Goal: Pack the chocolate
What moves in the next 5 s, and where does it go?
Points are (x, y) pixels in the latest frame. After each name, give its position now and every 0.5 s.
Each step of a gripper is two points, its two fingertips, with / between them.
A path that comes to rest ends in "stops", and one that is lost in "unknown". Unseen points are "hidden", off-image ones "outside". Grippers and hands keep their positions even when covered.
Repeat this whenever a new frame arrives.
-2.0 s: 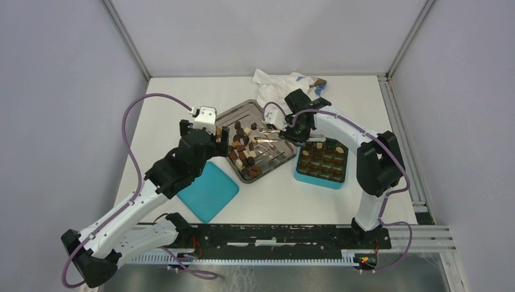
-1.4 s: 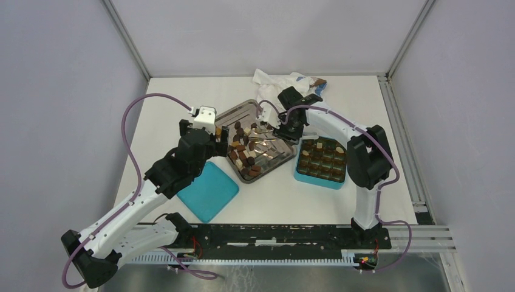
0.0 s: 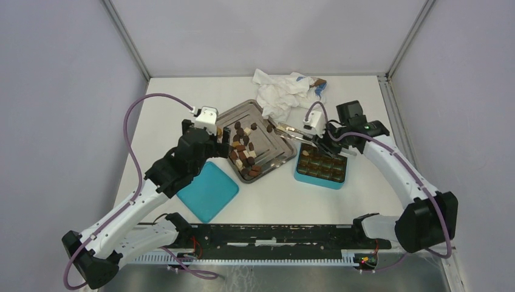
metal tongs: (315, 140) (331, 147) (347, 154) (360, 160) (361, 159) (364, 153) (365, 149) (364, 151) (362, 162) (364, 167) (364, 167)
blue chocolate box: (322, 163) (322, 163) (322, 163) (321, 163) (319, 165) (316, 169) (312, 169) (322, 165) stops
white square chocolate: (279, 126) (297, 131) (314, 136) (328, 140) (325, 143) (315, 150) (309, 150) (320, 147) stops
robot's left gripper: (202, 133)/(227, 138) (246, 149)/(264, 154) (285, 157)/(295, 159) (300, 145)/(305, 146) (301, 147)/(301, 147) (295, 151)/(295, 151) (287, 152)/(287, 152) (300, 151)/(300, 151) (303, 148)/(306, 148) (295, 143)/(309, 145) (276, 139)/(293, 141)
robot's right gripper: (318, 152)/(321, 145) (342, 163)/(346, 157) (356, 168)/(361, 162) (360, 173)/(365, 167) (360, 174)/(364, 168) (365, 163)/(370, 157) (366, 159)/(370, 152) (366, 160)/(371, 153) (365, 176)/(370, 170) (368, 180)/(373, 174) (367, 179)/(372, 174)

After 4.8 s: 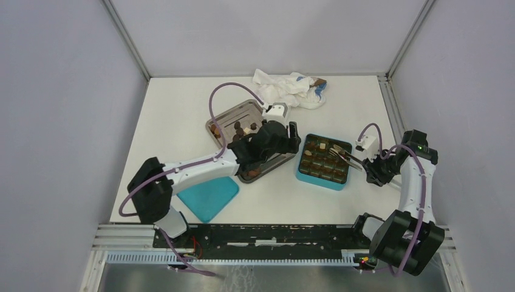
metal tongs: (364, 167) (365, 167) (365, 167) (358, 161) (327, 143) (299, 142) (283, 140) (282, 141) (282, 142) (291, 140) (329, 140)
dark oval chocolate: hidden hidden hidden hidden (251, 146) (251, 146) (251, 146) (251, 145) (251, 144) (258, 135) (294, 127)
robot's left gripper: (284, 138)/(300, 140) (259, 139)/(277, 143) (242, 136)/(265, 139) (236, 136)/(258, 139) (206, 124)/(229, 124) (190, 132)/(214, 131) stops
robot's right gripper: (367, 180)/(372, 174) (367, 180)/(371, 174) (366, 180)/(371, 174) (365, 174)/(370, 168) (328, 152)/(331, 143) (294, 148)/(295, 140) (289, 149)/(291, 141) (288, 151)/(290, 143) (289, 151)/(290, 145) (293, 148)/(294, 142) (332, 147)/(335, 142)

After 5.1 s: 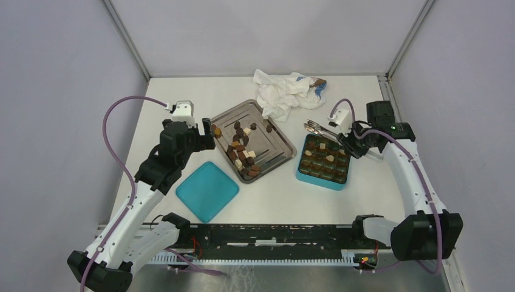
metal tongs: (342, 140) (367, 160) (376, 169) (376, 170) (375, 169) (366, 162) (337, 155) (306, 151) (290, 150) (287, 150) (283, 147)
dark oval chocolate: (307, 125) (334, 144) (344, 154) (344, 155) (342, 154) (342, 154) hidden hidden (342, 154) stops
robot's right gripper: (345, 152)/(349, 146) (373, 171)/(377, 166) (381, 184)/(385, 179) (379, 184)/(384, 179) (377, 184)/(383, 178) (371, 172)/(376, 165) (337, 161)/(339, 154) (306, 161)/(307, 153) (297, 156)/(298, 149) (294, 157)/(294, 148) (290, 155)/(291, 147)

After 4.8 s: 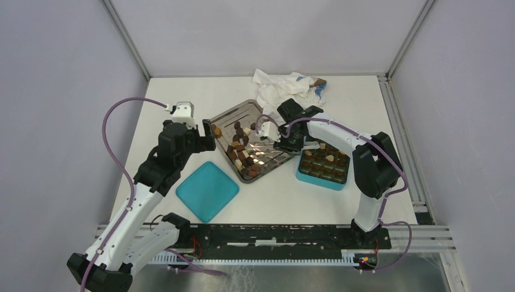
metal tongs: (283, 148) (282, 147) (282, 147) (290, 148) (315, 146) (335, 160) (342, 168) (343, 169) (342, 168) (338, 162) (320, 160)
cream square chocolate: (251, 152) (250, 151) (249, 149) (255, 146) (278, 136) (298, 147) (307, 155) (306, 161) (306, 162) (306, 162) hidden
robot's right gripper: (291, 155)/(292, 146) (290, 154)/(290, 146) (289, 154)/(289, 147) (295, 155)/(296, 148) (321, 155)/(323, 148) (342, 168)/(346, 162) (347, 178)/(350, 172) (347, 180)/(350, 174) (346, 181)/(350, 172) (342, 173)/(346, 165) (328, 169)/(330, 161)

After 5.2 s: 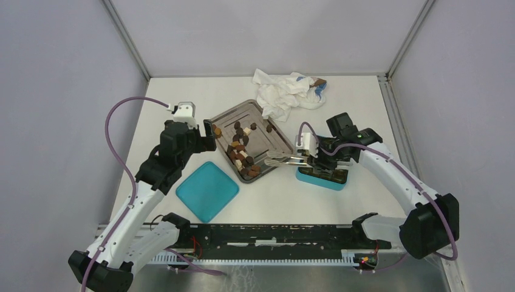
metal tongs: (307, 162) (296, 163) (293, 162) (290, 162) (288, 161) (295, 155) (321, 147) (339, 142) (345, 140) stops
brown chocolate: (256, 169) (256, 169) (256, 169) (255, 168) (254, 165) (258, 154) (284, 133) (306, 118) (317, 111) stops
robot's left gripper: (190, 134)/(214, 134) (190, 134)/(214, 134) (189, 134)/(214, 134) (189, 134)/(214, 134) (189, 134)/(213, 133) (189, 134)/(213, 133) (207, 135)/(228, 138) (265, 155)/(279, 158) (297, 148)/(304, 149) (300, 147)/(306, 148) (303, 148)/(303, 148)
robot's right gripper: (314, 171)/(315, 162) (305, 169)/(305, 161) (302, 170)/(301, 161) (298, 168)/(298, 161) (297, 167)/(297, 160) (301, 160)/(301, 153) (326, 159)/(328, 153) (341, 151)/(345, 147) (345, 149)/(350, 145) stops

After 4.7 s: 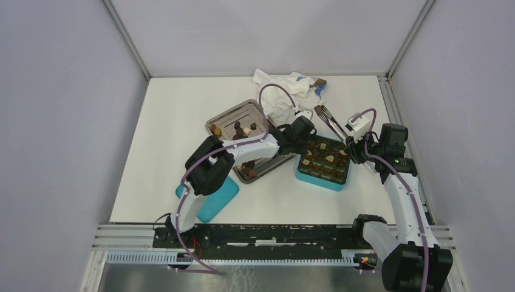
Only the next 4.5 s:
metal tongs: (346, 140) (347, 138) (347, 138) (348, 138) (352, 137) (353, 146) (352, 166) (351, 177) (350, 175) (350, 173)
blue chocolate box: (324, 162) (321, 167) (317, 171) (321, 170) (322, 167) stops
dark oval chocolate: (342, 154) (340, 163) (336, 168) (340, 167) (342, 162) (343, 162) (343, 162) hidden hidden (343, 162)
brown chocolate: (318, 109) (320, 108) (321, 106) (323, 106) (326, 106) (321, 122) (315, 152) (316, 166) stops
robot's left gripper: (304, 148)/(305, 149) (303, 150)/(303, 150) (298, 153)/(298, 153) (302, 150)/(302, 150) (304, 151)/(304, 151) (288, 143)/(304, 145) (244, 128)/(268, 136) (217, 144)/(240, 154) stops
robot's right gripper: (345, 149)/(350, 145) (345, 148)/(350, 144) (347, 148)/(352, 144) (348, 147)/(353, 143) (351, 146)/(357, 143) (357, 151)/(362, 145) (360, 179)/(363, 173) (360, 189)/(363, 183) stops

